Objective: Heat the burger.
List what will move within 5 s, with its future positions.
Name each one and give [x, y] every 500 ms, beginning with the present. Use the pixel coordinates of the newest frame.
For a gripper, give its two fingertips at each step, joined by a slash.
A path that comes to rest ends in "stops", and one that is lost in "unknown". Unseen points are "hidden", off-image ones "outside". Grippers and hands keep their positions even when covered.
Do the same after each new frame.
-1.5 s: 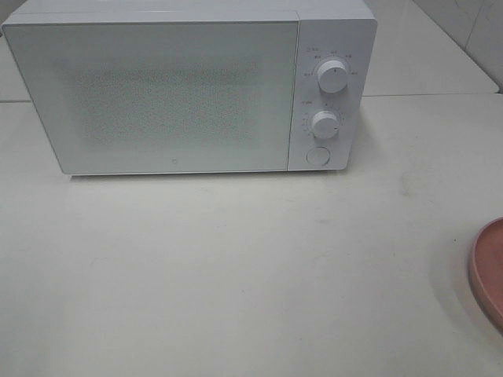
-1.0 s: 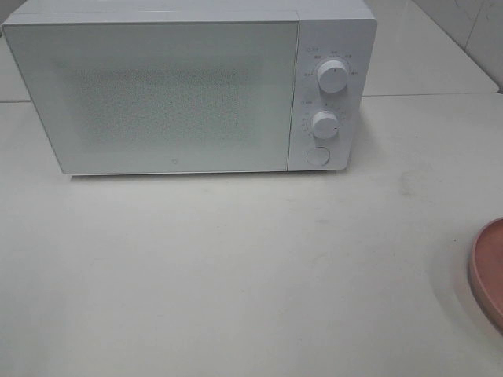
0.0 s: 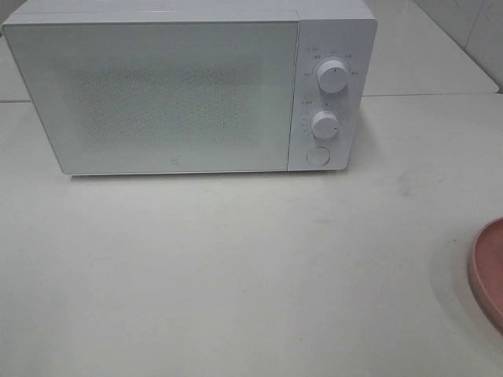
black robot gripper: outside outside outside [476, 72]/[484, 74] [434, 94]/[442, 97] [392, 117]/[400, 119] [353, 136]/[361, 140] [332, 146]/[340, 149] [330, 145]/[339, 151] [340, 141]/[350, 151] [348, 147]/[354, 156]

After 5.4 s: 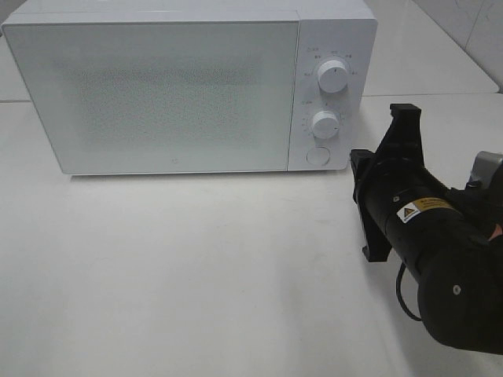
white microwave door: [163, 97] [163, 97] [163, 97] [163, 97] [163, 97] [163, 97] [158, 106] [145, 129] [116, 156] [105, 165] [97, 173]
black robot gripper: [355, 152]/[358, 160] [350, 162]/[352, 169] [334, 161]/[335, 167] [320, 156]/[321, 162] [316, 153]/[318, 158] [315, 154]/[316, 159] [311, 152]/[312, 157] [310, 151]/[312, 156] [310, 150]/[311, 156] [312, 154]/[313, 159] [314, 164]/[316, 168]

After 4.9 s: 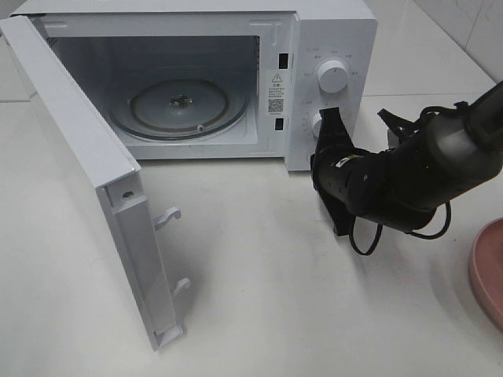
black robot gripper: [314, 156]/[315, 162] [313, 193]/[321, 194] [313, 230]/[327, 226] [341, 267]/[368, 258] [379, 266]/[414, 255] [432, 266]/[466, 252] [453, 279]/[485, 266] [457, 294]/[487, 281] [460, 301]/[482, 289] [477, 296]/[488, 288] [482, 290]/[492, 283]

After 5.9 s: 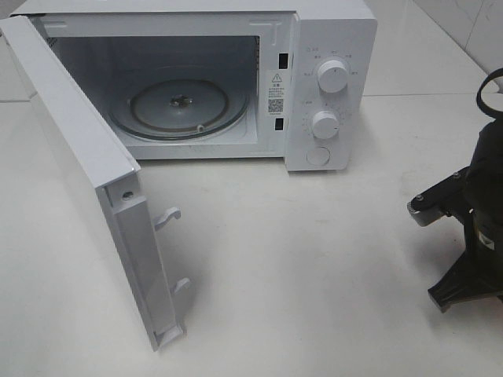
pink plate: hidden hidden hidden [481, 218] [439, 217] [395, 217] [355, 213] [316, 215] [308, 209] [293, 196] [274, 179]
burger: hidden hidden hidden hidden [433, 180] [379, 180] [332, 178] [286, 184] [275, 179] [259, 167] [241, 150]
black robot gripper: [491, 279]/[500, 273] [485, 273]/[493, 267] [480, 267]/[487, 260] [467, 266]/[472, 259] [441, 275]/[443, 266] [409, 277]/[411, 268] [379, 271]/[381, 262] [350, 272]/[352, 262] [346, 263]/[348, 253] [334, 246]/[336, 237] [318, 224]/[320, 214]

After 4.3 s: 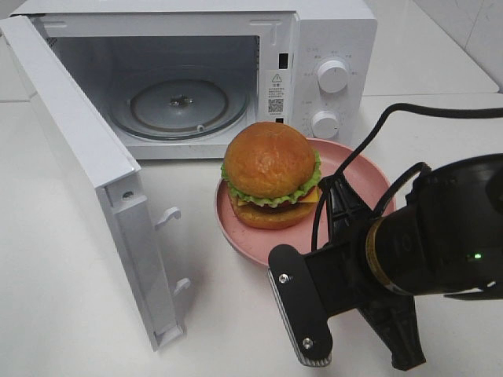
pink plate: [305, 204] [275, 185] [273, 171] [272, 157] [258, 159] [230, 151] [203, 140] [183, 119] [182, 107] [186, 108] [190, 99]
burger: [270, 175] [241, 155] [240, 142] [240, 129] [227, 132] [200, 126] [174, 117] [157, 94] [157, 82] [160, 82] [165, 76]
black robot gripper: [344, 256]/[347, 247] [318, 232]/[321, 222] [317, 212]/[319, 203] [318, 194]/[320, 185] [303, 195]/[305, 186] [271, 185]/[274, 175] [243, 173]/[244, 162] [222, 160]/[219, 141] [217, 147]/[214, 128] [217, 146]/[215, 128] [215, 136]/[214, 119]

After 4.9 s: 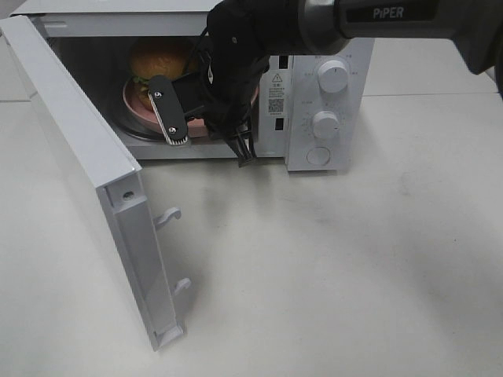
black robot gripper: [215, 136]/[214, 119] [214, 137]/[213, 120] [211, 140]/[209, 118] [211, 146]/[209, 120] [225, 157]/[223, 132] [244, 167]/[245, 146] [264, 178]/[267, 156] [319, 195]/[318, 166] [400, 233]/[405, 197] [487, 271]/[500, 232] outside

